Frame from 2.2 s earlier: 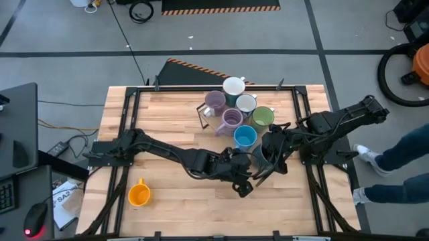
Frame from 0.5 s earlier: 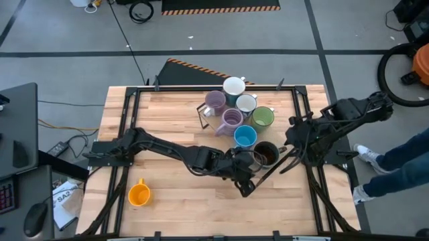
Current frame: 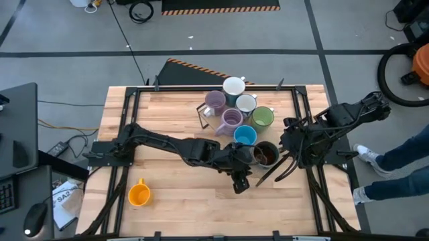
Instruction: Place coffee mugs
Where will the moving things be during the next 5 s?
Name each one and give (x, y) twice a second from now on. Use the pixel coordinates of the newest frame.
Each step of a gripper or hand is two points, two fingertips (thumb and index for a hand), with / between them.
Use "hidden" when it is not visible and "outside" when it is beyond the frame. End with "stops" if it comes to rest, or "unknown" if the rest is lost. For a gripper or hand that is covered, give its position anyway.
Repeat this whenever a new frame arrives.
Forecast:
grey mug with dark interior: (266, 155) (266, 155) (267, 154) (267, 153) (266, 151) (265, 149) (265, 149) (266, 148) (267, 148) (269, 145) (272, 143)
robot's left gripper: (251, 170)/(253, 174) (250, 161)/(250, 165) (249, 159)/(250, 163) (249, 159)/(250, 163) (249, 159)/(250, 164) (250, 158)/(250, 162) (248, 154)/(248, 158) (252, 156)/(253, 160) (256, 156)/(257, 160) (259, 151)/(261, 155) (258, 150)/(260, 154)
robot's right gripper: (284, 156)/(281, 145) (280, 156)/(278, 148) (283, 146)/(282, 140) (283, 143)/(282, 138) (278, 147)/(276, 140) (279, 144)/(278, 140) (284, 143)/(282, 138) (284, 141)/(282, 136) (284, 137)/(283, 132) (286, 136)/(285, 131) (287, 133)/(286, 128)

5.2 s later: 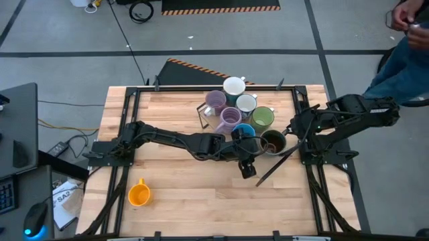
grey mug with dark interior: (273, 143) (275, 142) (274, 142) (273, 142) (273, 142) (273, 143) (273, 144) (276, 142) (279, 140) stops
hand on the left: (410, 19)/(406, 27) (389, 5)/(384, 10) (375, 3)/(370, 7) outside outside outside (346, 1)/(340, 5) (343, 3)/(339, 7) (339, 7)/(338, 13) (300, 5)/(291, 4) (306, 6)/(293, 11)
hand on the right: (411, 27)/(408, 33) (384, 9)/(378, 14) (363, 2)/(358, 6) (348, 0)/(344, 3) (343, 1)/(340, 5) (345, 2)/(341, 7) (351, 4)/(346, 9) (354, 6)/(349, 10) (358, 14)/(354, 19) (362, 25)/(357, 29) (357, 25)/(352, 29)
robot's left gripper: (258, 150)/(260, 154) (258, 150)/(260, 154) (257, 147)/(258, 151) (245, 129)/(246, 133) (243, 126)/(243, 131) (240, 124)/(241, 129) (238, 124)/(239, 129) (238, 127)/(239, 131) (238, 126)/(239, 131) (239, 127)/(239, 131) (239, 130)/(239, 135)
robot's right gripper: (288, 133)/(287, 128) (289, 133)/(288, 127) (288, 129)/(289, 123) (273, 146)/(273, 141) (272, 144)/(274, 137) (272, 140)/(274, 134) (269, 147)/(271, 140) (272, 146)/(275, 139) (276, 142)/(278, 136) stops

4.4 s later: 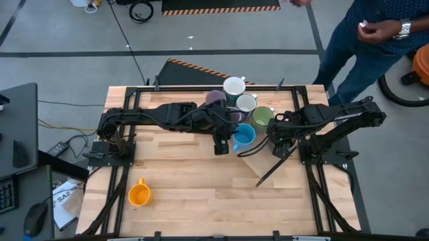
hand on the left: (299, 4)/(292, 2) (304, 7)/(290, 13) (316, 1)/(306, 3) (322, 3)/(312, 5) outside outside outside outside outside (329, 7)/(326, 11) (318, 6)/(315, 11)
hand on the right: (363, 24)/(359, 29) (358, 26)/(353, 30) (354, 21)/(348, 26) (355, 19)/(349, 23) (351, 13)/(346, 17) (347, 7)/(343, 11) (344, 1)/(340, 5) outside outside outside outside
robot's left gripper: (239, 127)/(239, 131) (239, 127)/(239, 132) (238, 132)/(238, 136) (233, 119)/(234, 123) (200, 134)/(201, 137) (164, 146)/(166, 149) (152, 175)/(154, 178) (135, 199)/(134, 204) (138, 198)/(134, 208) (143, 204)/(139, 212) (153, 203)/(153, 205)
robot's right gripper: (275, 142)/(277, 136) (277, 142)/(279, 135) (278, 134)/(278, 127) (269, 115)/(268, 107) (262, 102)/(261, 95) (259, 91)/(259, 84) (250, 85)/(250, 78) (251, 87)/(251, 80) (250, 90)/(250, 84) stops

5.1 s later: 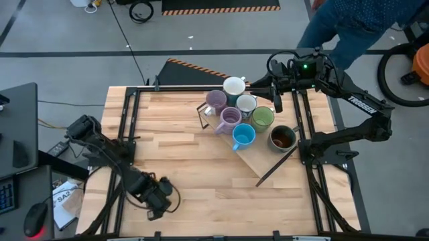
yellow mug: hidden (172, 171) (182, 156) stops
hand on the left: (316, 6)/(312, 11) (305, 3)/(301, 5) (299, 9)/(294, 13) (310, 7)/(308, 11) outside outside (308, 7)/(305, 11) (309, 14)/(304, 19) (308, 9)/(303, 13) outside outside
hand on the right: outside outside outside outside (325, 16)/(322, 21) (388, 63)/(387, 72) (378, 33)/(375, 41) outside (383, 2)/(381, 5) (379, 4)/(376, 9) outside
robot's left gripper: (156, 201)/(157, 202) (181, 178)/(182, 178) (191, 158)/(192, 158) (191, 156)/(196, 156) (193, 154)/(199, 157) (194, 153)/(199, 159) (184, 154)/(185, 161) (176, 153)/(174, 159) (179, 154)/(175, 158) (182, 158)/(178, 163) (182, 156)/(179, 161)

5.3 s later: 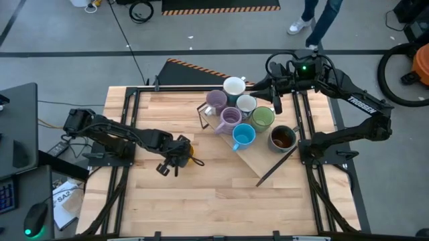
yellow mug: (184, 155) (191, 156) (202, 160) (215, 166) (229, 172) (242, 168) (255, 157) (242, 170) (226, 183) (224, 185) (223, 186)
robot's left gripper: (182, 159)/(180, 162) (189, 162)/(188, 164) (204, 162)/(204, 164) (216, 176)/(216, 177) (227, 175)/(228, 176) (247, 178)/(247, 179) (255, 162)/(255, 163) (260, 163)/(261, 164) (228, 193)/(228, 195) (219, 195)/(219, 196) (225, 202)/(225, 204)
robot's right gripper: (249, 95)/(249, 89) (249, 96)/(249, 91) (250, 94)/(250, 90) (255, 101)/(255, 97) (266, 106)/(265, 101) (279, 104)/(278, 98) (279, 104)/(278, 99) (281, 101)/(280, 95) (280, 103)/(280, 98) (274, 117)/(273, 112) (276, 125)/(275, 120)

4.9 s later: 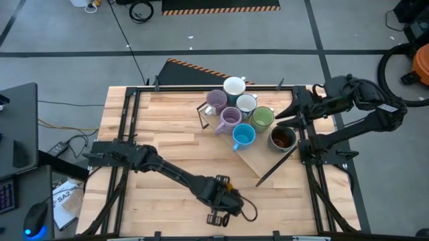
robot's left gripper: (224, 201)/(224, 203) (225, 190)/(225, 192) (225, 187)/(224, 192) (226, 187)/(227, 196) (224, 178)/(225, 186) (217, 168)/(216, 174) (211, 158)/(209, 164) (201, 165)/(201, 170) (186, 164)/(184, 169) (178, 154)/(177, 160) (176, 148)/(176, 154)
robot's right gripper: (276, 125)/(275, 119) (274, 132)/(272, 126) (277, 135)/(275, 129) (277, 135)/(276, 129) (275, 141)/(273, 135) (260, 151)/(258, 145) (251, 150)/(250, 145) (257, 158)/(254, 153) (232, 171)/(230, 165) (227, 189)/(226, 182) (221, 195)/(219, 185)

